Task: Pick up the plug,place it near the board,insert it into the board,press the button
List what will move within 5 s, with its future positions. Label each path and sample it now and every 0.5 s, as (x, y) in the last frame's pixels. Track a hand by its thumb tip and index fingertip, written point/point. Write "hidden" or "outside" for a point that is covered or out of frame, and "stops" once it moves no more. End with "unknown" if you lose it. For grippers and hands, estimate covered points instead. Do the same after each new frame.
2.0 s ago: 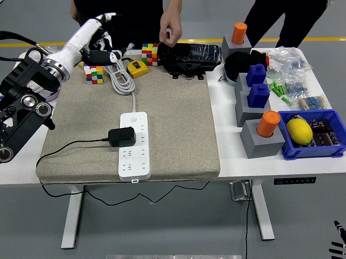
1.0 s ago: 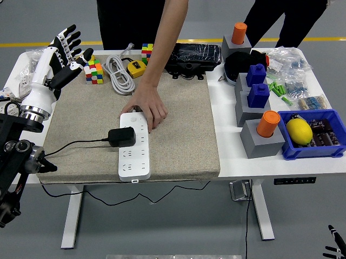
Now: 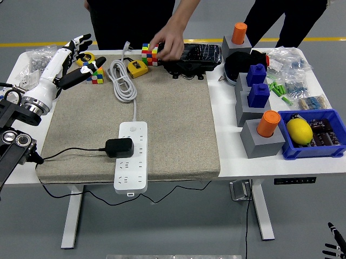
left robot hand: (105, 58)/(90, 35) (110, 83)/(109, 52) (120, 91)/(133, 80) (116, 117)/(128, 111) (122, 127)/(133, 121) (127, 130)/(139, 124) (125, 130)/(136, 124) (124, 131)/(135, 126) (123, 129)/(134, 129) (123, 129)/(135, 130) (124, 127)/(136, 126)
right robot hand: (329, 223)/(325, 244) (331, 222)/(327, 243) (333, 222)/(329, 243) (335, 222)/(331, 243) (335, 222)/(331, 243) (335, 221)/(331, 242) (335, 220)/(331, 242) stops
human hand on the right: (150, 49)/(158, 57) (169, 24)/(172, 24) (163, 39)/(168, 39) (164, 39)/(168, 40) stops
human hand on the left: (88, 8)/(89, 10) (78, 25)/(78, 29) (77, 26)/(76, 29) (78, 23)/(78, 25) stops

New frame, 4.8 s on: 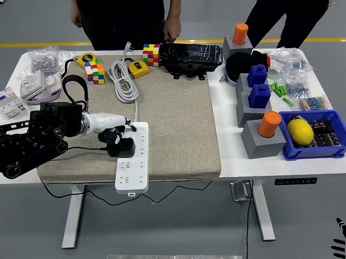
left robot hand: (124, 128)/(135, 131) (125, 125)/(136, 119) (125, 98)/(136, 89) (127, 80)/(138, 70) (129, 88)/(134, 62) (133, 98)/(132, 62) (133, 106)/(139, 83) (130, 113)/(142, 104) (124, 122)/(135, 116) (124, 129)/(134, 125) (126, 129)/(135, 128)
human hand on the right: (166, 40)/(170, 42) (164, 40)/(168, 41) (164, 40)/(168, 41) (163, 40)/(167, 41) (163, 40)/(167, 41) (159, 35)/(163, 37) outside outside outside (164, 34)/(168, 31) (162, 39)/(166, 36)

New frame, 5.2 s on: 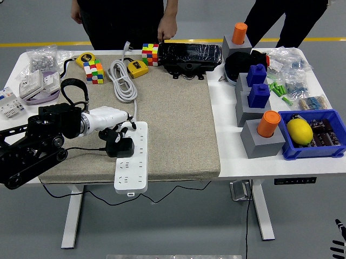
left robot hand: (126, 128)/(135, 128) (126, 128)/(135, 128) (125, 128)/(135, 126) (126, 126)/(135, 128) (126, 126)/(135, 129) (125, 127)/(136, 130) (126, 127)/(136, 129) (124, 111)/(135, 108) (115, 85)/(122, 73) (99, 62)/(99, 44) (91, 63)/(88, 45)
right robot hand: (336, 220)/(332, 241) (336, 220)/(333, 242) (337, 219)/(333, 241) (338, 219)/(333, 240) (338, 220)/(334, 241) (338, 220)/(334, 241) (338, 219)/(334, 240) (338, 219)/(334, 240) (336, 220)/(332, 241) (334, 221)/(329, 242) (328, 224)/(324, 245)
human hand on the right: (160, 42)/(164, 39) (161, 41)/(165, 39) (161, 41)/(166, 39) (162, 40)/(166, 39) (162, 40)/(166, 39) (163, 41)/(167, 39) (163, 41)/(167, 39) (161, 40)/(166, 38) (157, 37)/(162, 37) (145, 46)/(154, 50) (124, 106)/(146, 114)
human hand on the left: (81, 21)/(80, 24) (81, 21)/(80, 24) (81, 21)/(80, 24) (81, 22)/(80, 25) (81, 22)/(80, 25) (82, 23)/(81, 26) (82, 23)/(81, 26) (81, 23)/(80, 25) (82, 22)/(81, 25) (86, 19)/(85, 22) (89, 12)/(90, 15)

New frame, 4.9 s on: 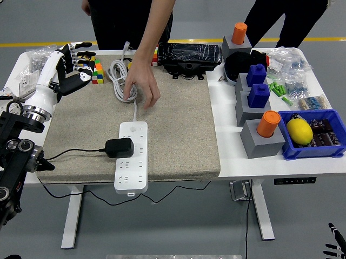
left robot hand: (92, 62)/(91, 44) (84, 67)/(75, 49) (63, 64)/(72, 55) (78, 75)/(79, 63) (111, 123)/(103, 88) (126, 149)/(119, 110) (130, 159)/(125, 119) (130, 162)/(128, 128) (130, 163)/(126, 137) (131, 163)/(127, 137) (134, 159)/(128, 137)
right robot hand: (330, 224)/(325, 245) (323, 226)/(319, 247) (321, 232)/(317, 253) (319, 233)/(315, 254) (320, 227)/(316, 248) (321, 224)/(317, 245) (321, 222)/(316, 243) stops
human hand on the right: (125, 99)/(145, 108) (117, 131)/(149, 138) stops
human hand on the left: (89, 12)/(90, 15) outside outside outside outside outside (99, 2)/(99, 5) stops

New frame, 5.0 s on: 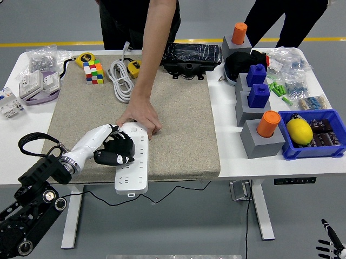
white power strip: (132, 159) (131, 159) (131, 159) (131, 159) (132, 159) (135, 158) (135, 158) (134, 157) (134, 157) (137, 147) (138, 140)
black plug adapter: (121, 148) (119, 149) (119, 149) (119, 149) (120, 149) (123, 147) (123, 146) (123, 142) (116, 129) (87, 114) (82, 121)
left robot hand: (134, 159)/(128, 137) (132, 158)/(126, 138) (130, 160)/(126, 139) (129, 160)/(124, 138) (129, 160)/(125, 139) (132, 157)/(130, 136) (132, 156)/(129, 136) (133, 151)/(128, 131) (127, 138)/(118, 118) (98, 123)/(87, 105) (93, 128)/(82, 112)
human hand on the right: (117, 131)/(150, 139) (117, 130)/(149, 139) (117, 130)/(149, 140) (117, 130)/(149, 140) (117, 130)/(150, 140) (120, 127)/(151, 139) (120, 127)/(151, 139) (122, 123)/(152, 139) (124, 123)/(153, 138) (124, 120)/(156, 127) (124, 117)/(156, 121)
human hand on the left: (98, 2)/(99, 5) (98, 2)/(99, 5) (98, 2)/(98, 5) (98, 2)/(98, 5) (98, 2)/(99, 5) (99, 2)/(99, 5) (99, 2)/(100, 5) (100, 2)/(100, 5) (98, 4)/(99, 7) (94, 5)/(95, 7) (91, 5)/(92, 8)

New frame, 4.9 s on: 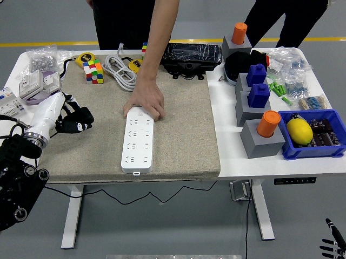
black plug adapter: (81, 118) (89, 131) (90, 133) (86, 137) stops
left robot hand: (91, 126)/(80, 109) (100, 139)/(90, 123) (100, 141)/(91, 125) (103, 126)/(92, 105) (105, 98)/(87, 72) (68, 71)/(72, 55) (53, 67)/(68, 57) (54, 67)/(68, 57) (57, 67)/(70, 58) (60, 68)/(73, 59) (63, 69)/(75, 60)
right robot hand: (327, 220)/(322, 241) (328, 220)/(323, 241) (328, 220)/(323, 241) (328, 221)/(323, 242) (326, 224)/(321, 245) (321, 226)/(316, 248) (320, 225)/(316, 246) stops
human hand on the right: (124, 117)/(156, 121) (124, 117)/(156, 121) (123, 119)/(155, 122) (114, 103)/(143, 107) (70, 20)/(85, 25) outside outside outside outside outside outside
human hand on the left: (91, 5)/(92, 9) (89, 4)/(90, 6) (86, 2)/(87, 5) (83, 1)/(84, 3) outside outside outside outside outside outside outside

